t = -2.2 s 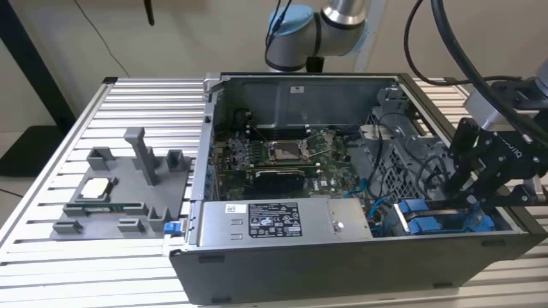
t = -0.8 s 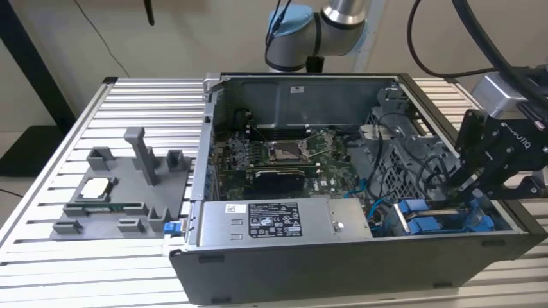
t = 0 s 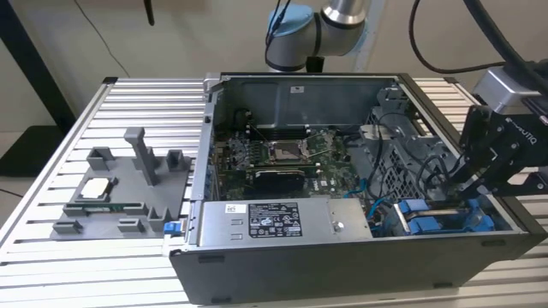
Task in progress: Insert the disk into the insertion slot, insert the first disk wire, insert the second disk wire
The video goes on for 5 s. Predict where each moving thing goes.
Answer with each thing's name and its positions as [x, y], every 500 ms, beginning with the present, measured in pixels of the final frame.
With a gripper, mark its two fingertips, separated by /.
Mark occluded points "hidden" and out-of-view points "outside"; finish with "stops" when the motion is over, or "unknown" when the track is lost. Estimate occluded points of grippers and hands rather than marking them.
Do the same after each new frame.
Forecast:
gripper: [459, 182]/[469, 196] [463, 176]/[473, 191] [466, 173]/[476, 187] [468, 170]/[478, 184] [465, 166]/[475, 179] [464, 162]/[474, 175] [466, 160]/[476, 173] [468, 158]/[478, 171] [471, 156]/[481, 169] [475, 155]/[484, 168] [478, 155]/[488, 167]

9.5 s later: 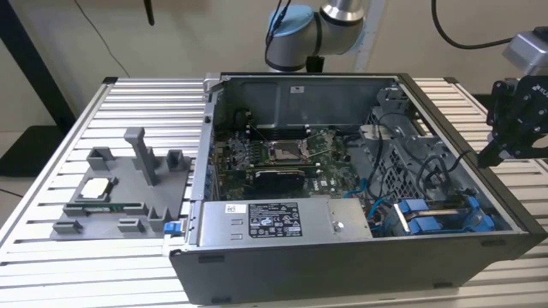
black disk wire: [455, 164] [455, 164] [454, 164] [452, 163] [450, 163] [448, 162] [445, 161] [442, 160] [438, 159] [434, 158] [430, 158]
gripper: [486, 160]/[489, 163] [487, 160]/[489, 163] [486, 160]/[488, 163] [482, 160]/[485, 163] [480, 159]/[482, 162] [478, 158]/[480, 161] [473, 158]/[475, 161] [468, 157]/[470, 161] [463, 157]/[465, 161] [457, 158]/[460, 161] [451, 158]/[453, 161]

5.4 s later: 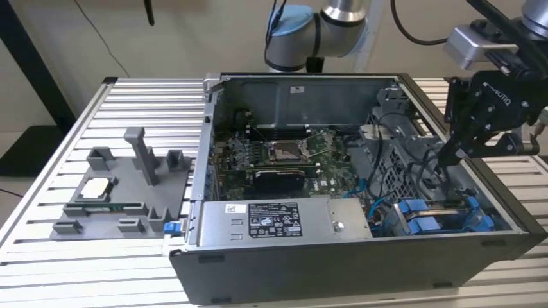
black disk wire: [427, 158] [425, 159] [424, 162] [424, 164] [425, 167] [425, 169] [425, 171] [426, 174] stops
gripper: [446, 159]/[448, 162] [442, 161]/[444, 165] [442, 165]/[444, 168] [445, 170]/[447, 173] [447, 174]/[449, 178] [449, 179]/[451, 182] [450, 182]/[452, 186] [450, 185]/[452, 189] stops

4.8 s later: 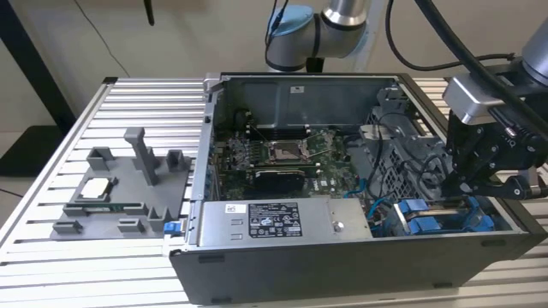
gripper: [451, 188]/[453, 192] [450, 189]/[453, 192] [449, 190]/[452, 194] [447, 192]/[450, 195] [446, 192]/[449, 195] [447, 192]/[449, 195] [446, 193]/[449, 197] [446, 194]/[448, 197] stops

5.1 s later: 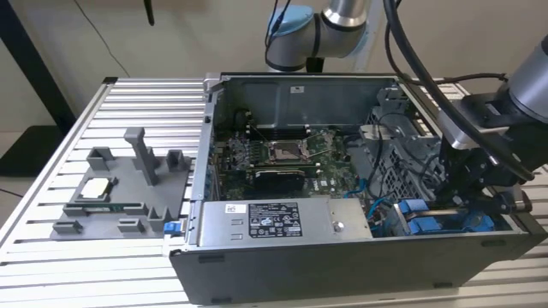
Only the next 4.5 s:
gripper: [443, 196]/[447, 202] [445, 191]/[450, 200] [447, 187]/[453, 196] [449, 185]/[454, 194] [450, 183]/[456, 193] [452, 181]/[457, 191] [453, 179]/[459, 188] [455, 177]/[461, 186] [456, 176]/[462, 185] [458, 179]/[464, 189]

